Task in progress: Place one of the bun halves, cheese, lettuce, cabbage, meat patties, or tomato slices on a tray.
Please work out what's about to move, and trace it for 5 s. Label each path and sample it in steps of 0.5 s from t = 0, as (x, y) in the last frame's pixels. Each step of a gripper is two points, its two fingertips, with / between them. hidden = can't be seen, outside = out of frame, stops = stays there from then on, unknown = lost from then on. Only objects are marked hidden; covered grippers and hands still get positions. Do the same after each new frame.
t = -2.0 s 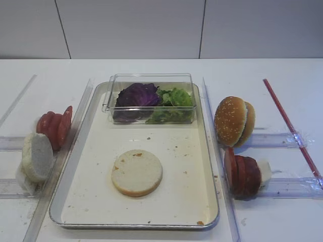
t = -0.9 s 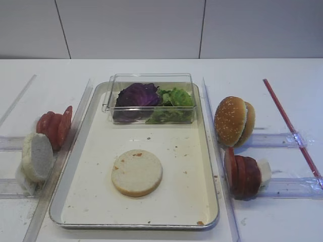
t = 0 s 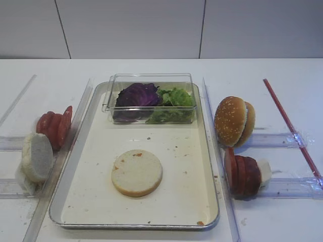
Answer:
robot's right gripper: outside outside outside outside (189, 16)/(212, 14) (173, 41)/(193, 38) (173, 53)/(187, 45) (163, 71)/(175, 61) (164, 79)/(171, 66) (167, 91)/(172, 77) (171, 94)/(175, 80)

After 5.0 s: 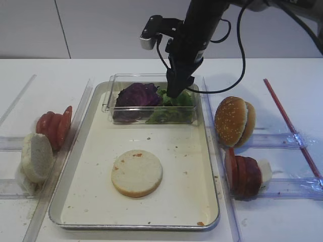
green lettuce leaf: (174, 101) (174, 101) (174, 101) (174, 101) (174, 101) (174, 99) (174, 97) (175, 93) (178, 84) (177, 78) (176, 56)
robot's right gripper: (171, 95)/(175, 81) (171, 99)/(175, 85) (171, 106)/(174, 93) (171, 110)/(174, 98) (172, 108)/(175, 100) (173, 105)/(174, 103) (173, 101)/(174, 99) (174, 92)/(175, 90) (174, 74)/(175, 72) (174, 70)/(175, 68) (172, 50)/(174, 49)

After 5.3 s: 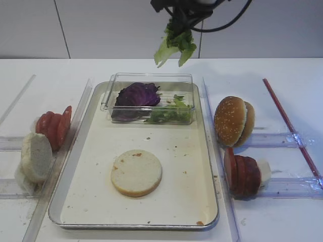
green lettuce leaf: (176, 44) (163, 65) (148, 101) (134, 138) (137, 148) (138, 168) (135, 170) stops
robot's right gripper: (172, 36)/(175, 36) (158, 50)/(161, 50) (126, 98)/(130, 97) (126, 129)/(130, 127) (129, 137)/(132, 136) (126, 162)/(130, 161) (122, 164)/(130, 160) (114, 167)/(137, 155) (127, 161)/(148, 148) (121, 141)/(143, 128) (104, 107)/(127, 95)

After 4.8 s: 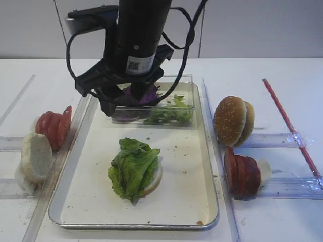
robot's right gripper: (107, 114)/(130, 102) (104, 105)/(128, 94) (142, 62)/(165, 56) (205, 54)/(228, 50) (282, 65)/(309, 61) outside outside outside stops

